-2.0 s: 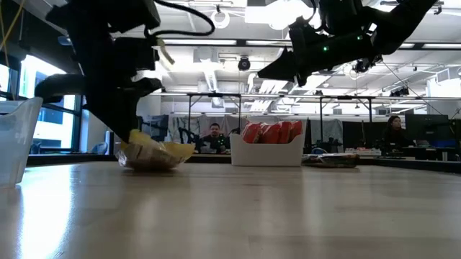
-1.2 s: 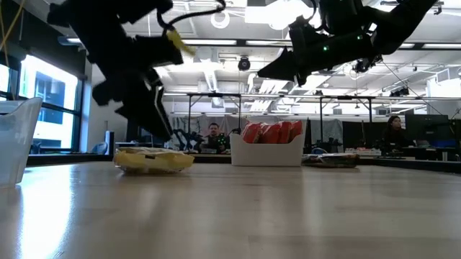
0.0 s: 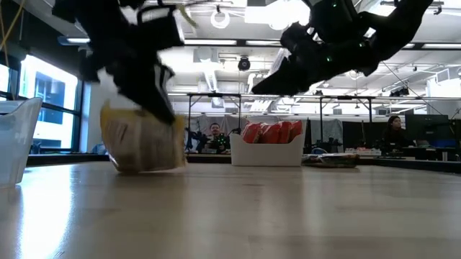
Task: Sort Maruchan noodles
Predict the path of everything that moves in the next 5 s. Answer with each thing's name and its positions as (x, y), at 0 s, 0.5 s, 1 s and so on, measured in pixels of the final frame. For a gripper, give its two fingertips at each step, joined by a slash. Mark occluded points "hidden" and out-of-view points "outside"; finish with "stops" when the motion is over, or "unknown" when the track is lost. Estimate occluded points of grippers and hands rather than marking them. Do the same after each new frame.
yellow noodle packet: (143, 139) (167, 91) (170, 67) (171, 46) (169, 38) (170, 34) (179, 53) (192, 122) (194, 125) (197, 127) (198, 129)
robot's left gripper: (174, 127)/(174, 127) (186, 55)/(186, 55) (192, 23)/(192, 23) (188, 10)/(188, 10) (183, 4)/(183, 4) (180, 13)/(179, 11) (155, 26)/(153, 17) (153, 41)/(151, 32) (182, 79)/(184, 65) (210, 101)/(210, 94) (210, 111)/(209, 106)
robot's right gripper: (253, 88)/(253, 88) (236, 97)/(231, 106) (202, 99)/(199, 113) (193, 43)/(181, 66) (197, 41)/(188, 58) (199, 41)/(192, 51) (207, 40)/(200, 49) (218, 118)/(218, 121) stops

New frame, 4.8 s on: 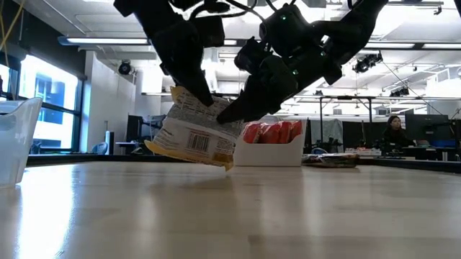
yellow noodle packet: (198, 129) (198, 129) (167, 105) (116, 66) (64, 27) (14, 22) (2, 47) (11, 56) (11, 80) (11, 103) (9, 126)
robot's left gripper: (210, 110)/(210, 106) (208, 114)/(207, 110) (204, 115)/(202, 114) (189, 100)/(187, 98) (127, 29)/(118, 20) outside outside outside outside (6, 35)/outside (35, 86)/(34, 85)
robot's right gripper: (219, 121)/(218, 123) (219, 120)/(218, 122) (218, 118)/(217, 122) (227, 74)/(223, 83) (238, 96)/(237, 97) (239, 100)/(239, 100) (239, 100)/(239, 100) (237, 97)/(237, 97) (237, 97)/(237, 97) (237, 97)/(237, 97) (236, 90)/(236, 90)

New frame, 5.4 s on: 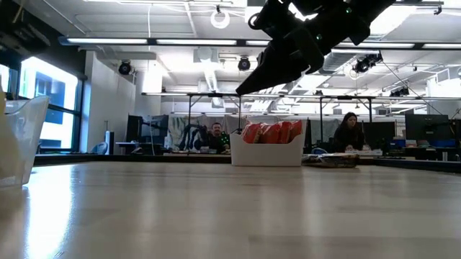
yellow noodle packet: (4, 140) (4, 142) (5, 137) (6, 132) (7, 127) (10, 123) stops
translucent plastic bin: (18, 142) (18, 142) (20, 142) (21, 142) (24, 143) (26, 144) stops
robot's left gripper: outside outside outside (32, 102)/(32, 102) (49, 105)/(49, 105) (107, 58)/(107, 58) (177, 49)/(177, 49) (188, 76)/(188, 76) stops
robot's right gripper: (238, 92)/(238, 92) (224, 89)/(224, 89) (203, 100)/(203, 100) (205, 104)/(205, 104) (205, 105)/(205, 105) (219, 87)/(219, 87) (282, 94)/(282, 94) (323, 132)/(327, 131) (314, 150)/(326, 144) (312, 162)/(323, 153) (321, 163)/(326, 159)

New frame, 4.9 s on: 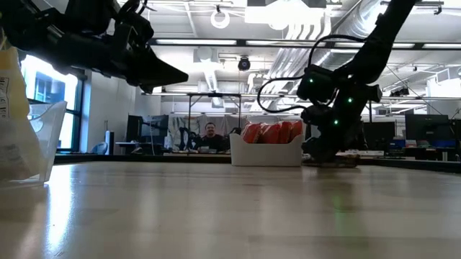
dark brown noodle packet: (331, 160) (344, 160) (322, 153) (293, 145) (291, 143) (288, 141) (285, 137) (282, 134) (282, 134) (283, 135) (295, 103)
robot's left gripper: (188, 78)/(188, 78) (188, 79)/(188, 79) (186, 83)/(186, 83) (200, 119)/(199, 119) (243, 136)/(246, 143) (248, 139)/(248, 139) (250, 109)/(250, 109) (251, 98)/(251, 98) (252, 98)/(252, 98) (251, 98)/(251, 98) (236, 80)/(237, 77)
robot's right gripper: (319, 164)/(326, 159) (334, 158)/(335, 157) (325, 148)/(325, 148) (301, 118)/(301, 118) (304, 115)/(304, 115) (305, 115)/(305, 115) (298, 81)/(299, 85) (289, 82)/(292, 91) (278, 116)/(283, 124) (278, 121)/(280, 124) (290, 93)/(290, 97)

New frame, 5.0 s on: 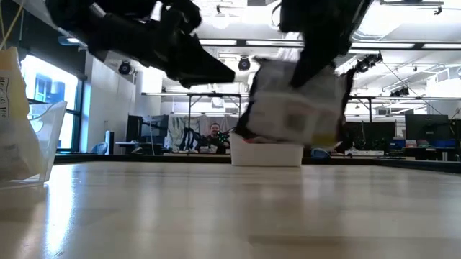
dark brown noodle packet: (295, 103) (354, 60) hidden hidden hidden hidden hidden hidden hidden hidden hidden
robot's left gripper: (236, 80)/(237, 77) (227, 69)/(226, 68) (226, 70)/(226, 70) (227, 68)/(227, 68) (226, 70)/(226, 70) (211, 56)/(211, 56) (203, 62)/(203, 62) (194, 42)/(194, 42) (167, 54)/(167, 54) (147, 61)/(147, 61) (140, 65)/(139, 64)
robot's right gripper: (290, 93)/(290, 97) (424, 9)/(415, 19) outside outside outside outside outside outside/(454, 62) (325, 90)/(324, 90) (299, 90)/(299, 90) (325, 75)/(325, 75)

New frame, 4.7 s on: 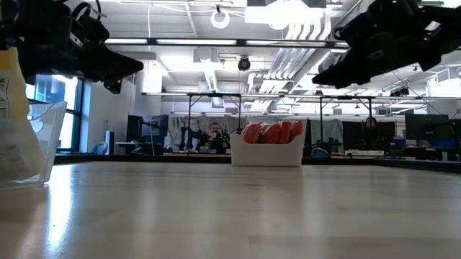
robot's left gripper: (144, 64)/(144, 64) (139, 60)/(139, 60) (135, 61)/(135, 61) (132, 67)/(132, 67) (127, 77)/(127, 77) (128, 78)/(128, 78) (128, 78)/(128, 78) (128, 78)/(128, 78) (128, 78)/(128, 78) (128, 78)/(128, 78) (128, 86)/(128, 86)
robot's right gripper: (309, 81)/(309, 81) (333, 78)/(333, 78) (343, 76)/(343, 76) (348, 75)/(348, 75) stops

